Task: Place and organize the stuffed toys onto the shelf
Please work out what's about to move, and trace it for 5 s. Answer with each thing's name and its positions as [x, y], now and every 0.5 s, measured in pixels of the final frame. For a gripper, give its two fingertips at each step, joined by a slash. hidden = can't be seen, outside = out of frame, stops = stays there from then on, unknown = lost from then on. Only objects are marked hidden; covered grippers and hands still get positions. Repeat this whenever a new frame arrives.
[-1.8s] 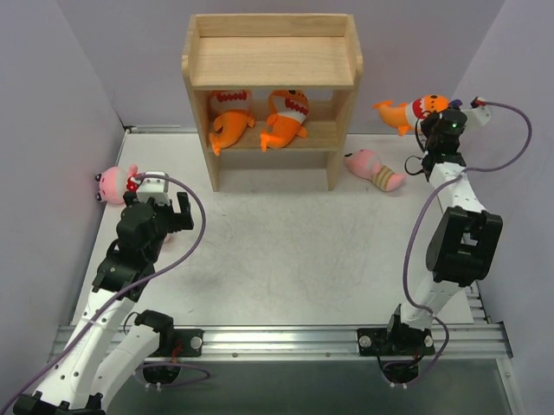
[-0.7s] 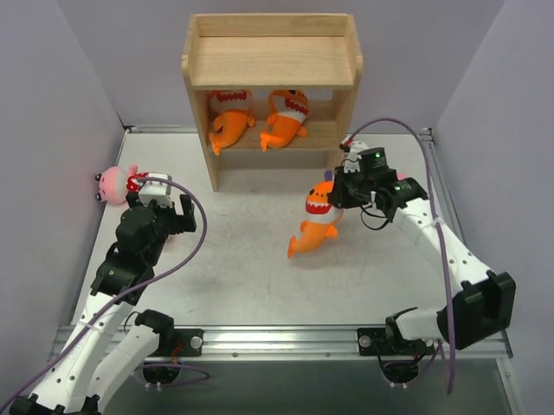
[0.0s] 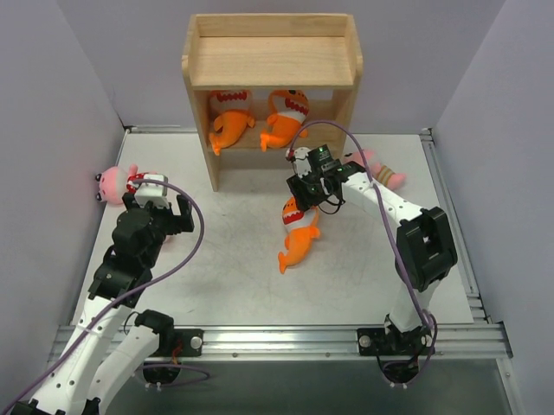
orange shark plush: [299, 230] [304, 231] [309, 232] stops
orange shark plush: [286, 118] [286, 118] [286, 118] [286, 118] [284, 117] [280, 117] [275, 116] [266, 116] stops
robot's right gripper: [300, 207]/[310, 201] [302, 191]/[316, 185] [295, 159]/[316, 159] [291, 131]/[312, 138] [289, 123]/[307, 131] [281, 121]/[298, 129] [282, 122]/[282, 122] [271, 123]/[272, 123] [272, 123]/[272, 123] [276, 122]/[276, 122] [268, 120]/[274, 120]

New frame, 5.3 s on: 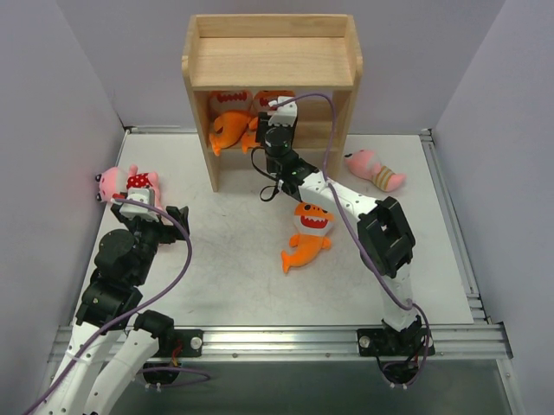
robot's right gripper: [267, 122]/[279, 122] [265, 123]/[288, 125] [263, 123]/[292, 125] [257, 126]/[288, 127] [253, 124]/[284, 124] [250, 121]/[281, 121] [247, 119]/[278, 118] [244, 121]/[275, 119] [245, 118]/[277, 115] [283, 162]/[316, 163] [294, 229]/[323, 234]

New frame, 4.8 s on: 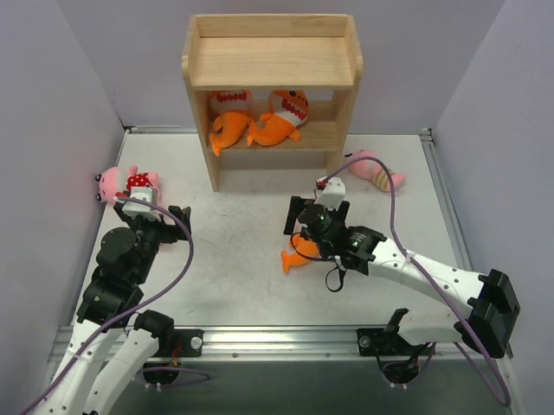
orange shark plush: [310, 232] [310, 232] [310, 232] [312, 229] [314, 188] [325, 162] [327, 156] [325, 152] [324, 144] [314, 129] [312, 121]
robot's left gripper: [155, 203]/[189, 206] [156, 203]/[190, 206] [156, 203]/[190, 206] [159, 203]/[192, 206] [167, 203]/[200, 207] [203, 173]/[231, 180] [229, 143]/[254, 143] [236, 133]/[259, 131] [249, 132]/[260, 131] [249, 132]/[250, 131] [245, 136]/[247, 135]
robot's right gripper: [291, 216]/[321, 219] [297, 236]/[322, 243] [298, 241]/[319, 249] [308, 245]/[309, 245] [314, 204]/[315, 205] [327, 178]/[329, 178] [328, 177]/[329, 177] [326, 173]/[327, 173] [325, 164]/[326, 164] [316, 152]/[317, 152] [316, 142]/[317, 142]

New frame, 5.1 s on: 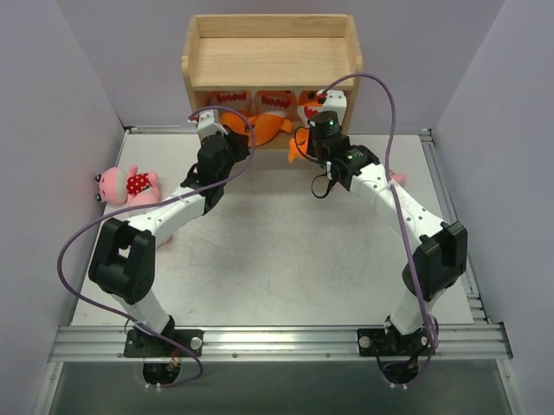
robot's right gripper: [316, 140]/[317, 140] [314, 137]/[318, 137] [302, 134]/[323, 136] [325, 134]/[340, 141] [317, 145]/[330, 153] [311, 139]/[322, 146] [313, 142]/[314, 143] [313, 136]/[314, 137] [314, 135]/[315, 136] [312, 130]/[322, 135] [316, 125]/[329, 131]

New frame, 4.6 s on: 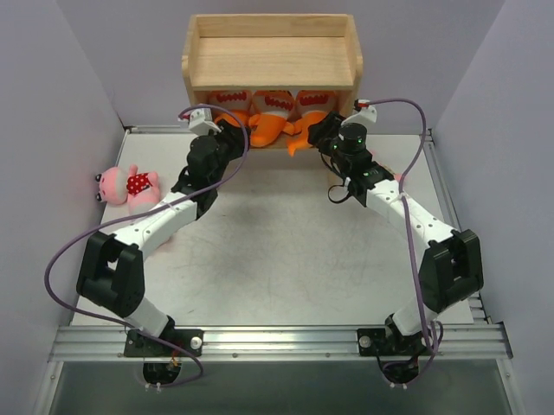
pink plush with striped shirt: [374, 170] [374, 170] [374, 170] [374, 170] [374, 170] [374, 170] [372, 185] [370, 205] [347, 220] [313, 226] [304, 226]
robot's left gripper: [240, 132]/[249, 128] [233, 139]/[253, 131] [190, 149]/[219, 144] [152, 206]/[185, 205] [155, 213]/[188, 214] [157, 213]/[191, 215] stops
robot's right gripper: [313, 128]/[324, 134] [318, 126]/[330, 132] [333, 134]/[358, 142] [357, 155]/[387, 166] [380, 158]/[407, 172] [380, 153]/[402, 162] [379, 173]/[389, 177] [384, 205]/[384, 205] [350, 230]/[351, 231] [320, 231]/[326, 236] [300, 219]/[312, 226]

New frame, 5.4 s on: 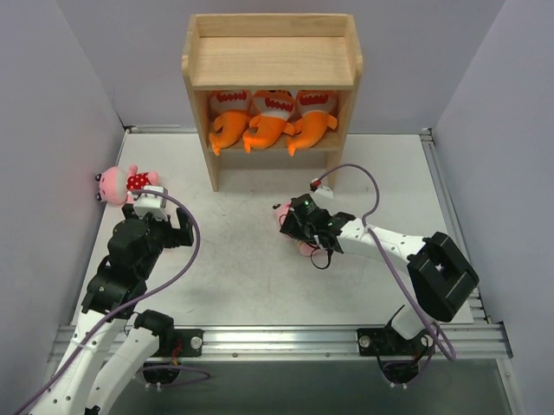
pink plush with striped shirt: [298, 227] [295, 225] [298, 224] [298, 224] [296, 225] [294, 218] [291, 168] [283, 101] [287, 55] [299, 29] [317, 19]
robot's right gripper: [285, 228]/[298, 233] [270, 206]/[285, 209] [301, 215]/[319, 221] [303, 201]/[319, 208] [298, 209]/[307, 212] [300, 209]/[301, 209] [296, 153]/[296, 153] [293, 82]/[293, 82] [299, 34]/[300, 34] [313, 10]/[314, 10] [329, 7]/[330, 7]

